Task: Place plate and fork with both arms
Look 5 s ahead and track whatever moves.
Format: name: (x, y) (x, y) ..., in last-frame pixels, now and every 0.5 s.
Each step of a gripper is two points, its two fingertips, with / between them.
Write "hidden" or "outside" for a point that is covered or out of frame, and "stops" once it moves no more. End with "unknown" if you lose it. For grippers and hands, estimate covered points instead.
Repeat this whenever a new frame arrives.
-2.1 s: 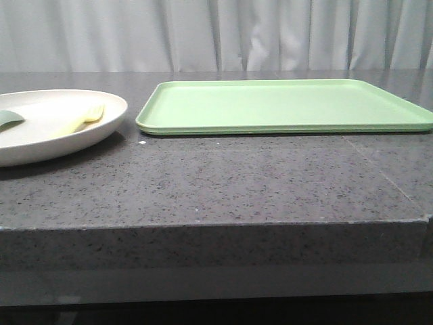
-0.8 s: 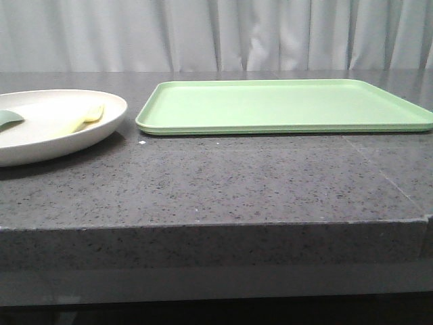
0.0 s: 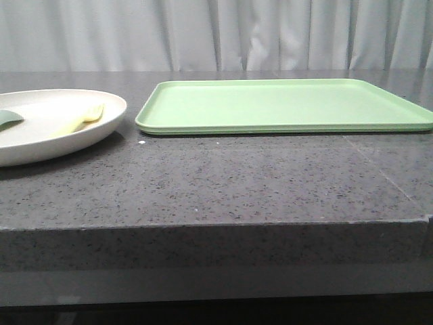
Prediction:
cream plate: (37, 127) (37, 127) (37, 127) (37, 127) (37, 127) (36, 127) (31, 126) (33, 125) (40, 100) (55, 41) (167, 39)
yellow fork: (78, 122) (78, 122) (78, 122) (78, 122) (78, 122) (77, 122) (71, 121) (73, 121) (83, 94) (107, 29) (212, 33)
grey-green spoon: (4, 121) (4, 121) (4, 121) (4, 121) (4, 121) (4, 121) (1, 121) (2, 118) (8, 94) (19, 40) (133, 40)
robot's left gripper: outside outside outside outside outside outside outside outside outside outside (86, 41)/(87, 40)

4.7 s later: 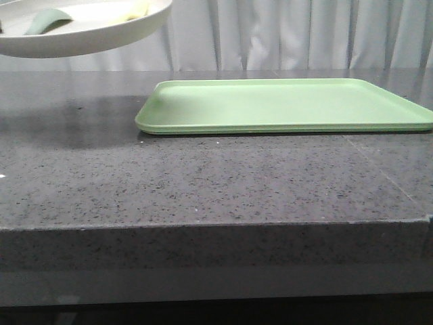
cream plate: (81, 23) (224, 49) (275, 80) (278, 86) (279, 91) (278, 95) stops
yellow fork: (132, 14) (265, 45) (307, 81) (310, 89) (310, 94) stops
grey-green spoon: (45, 22) (191, 52) (239, 82) (242, 87) (243, 92) stops
robot's left gripper: outside (143, 56)/(145, 55) (200, 85)/(202, 84) (199, 86)/(201, 85) (202, 89)/(204, 88) (196, 92)/(211, 84) (182, 34)/(189, 32) outside outside outside outside
robot's right gripper: outside outside outside outside outside outside outside outside outside outside outside/(362, 3)

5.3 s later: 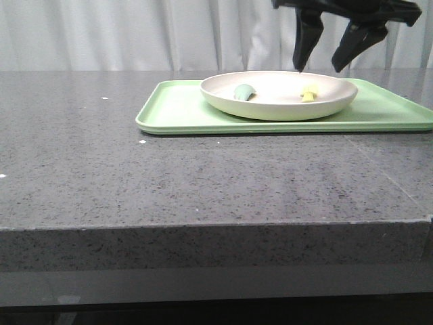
yellow fork: (309, 96) (309, 96) (307, 96) (313, 90) (340, 74) (367, 57) (382, 69) (380, 106) stops
robot's right gripper: (306, 57)/(338, 61) (298, 96)/(328, 98) (302, 101)/(322, 103) (303, 101)/(319, 102) (304, 94)/(320, 96) (352, 44)/(369, 46) (384, 74)/(393, 74) (386, 85)/(392, 85) (404, 38)/(407, 38) outside outside

